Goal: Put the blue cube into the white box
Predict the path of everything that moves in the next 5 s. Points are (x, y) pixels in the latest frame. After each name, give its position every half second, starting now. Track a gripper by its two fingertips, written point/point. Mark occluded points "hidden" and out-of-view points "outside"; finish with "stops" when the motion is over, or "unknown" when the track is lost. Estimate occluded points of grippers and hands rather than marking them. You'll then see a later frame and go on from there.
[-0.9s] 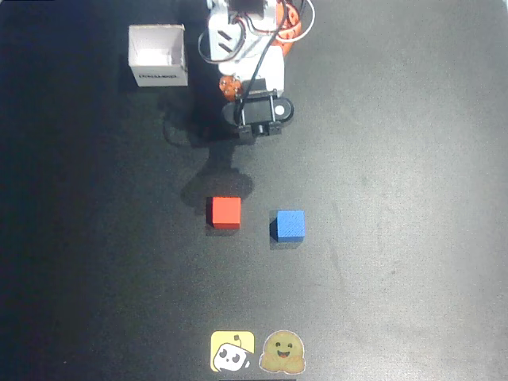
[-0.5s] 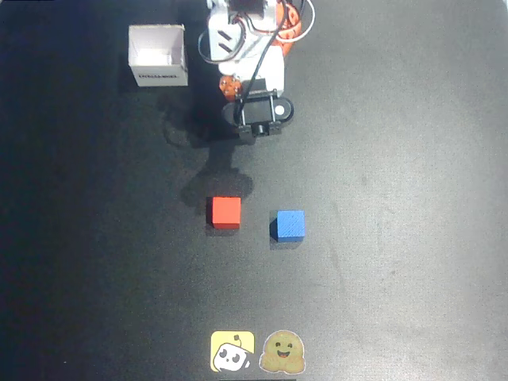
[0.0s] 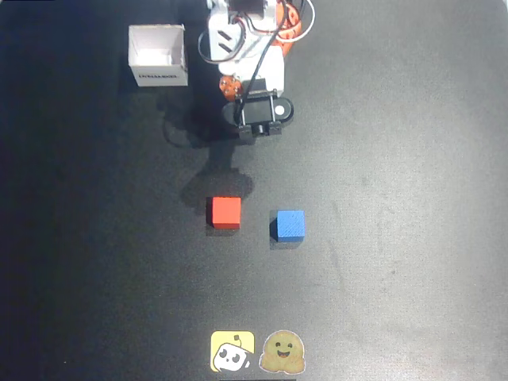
blue cube: (291, 226) (291, 226) (291, 226) (291, 226) (291, 226) (291, 226) (291, 226) (295, 227) (285, 214) (223, 143) (155, 66)
gripper: (249, 137)/(249, 137) (249, 137)/(249, 137) (249, 137)/(249, 137) (252, 145)/(252, 145) (275, 201)/(275, 201) (292, 220)/(290, 190) (308, 236)/(306, 206) (311, 246)/(310, 231) (299, 232)/(301, 217) (213, 156)/(224, 145) (132, 74)/(149, 70)

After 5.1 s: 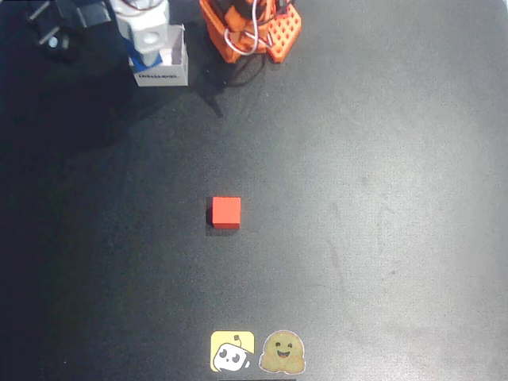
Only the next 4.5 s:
blue cube: (144, 54) (156, 48) (149, 40) (161, 49) (166, 52) stops
gripper: (126, 63)/(143, 59) (136, 55)/(153, 51) (130, 45)/(147, 41) (126, 43)/(132, 41) (136, 127)/(136, 127) (250, 142)/(250, 142) (269, 117)/(269, 117) (262, 153)/(262, 153) (248, 155)/(248, 155) (249, 137)/(249, 137)

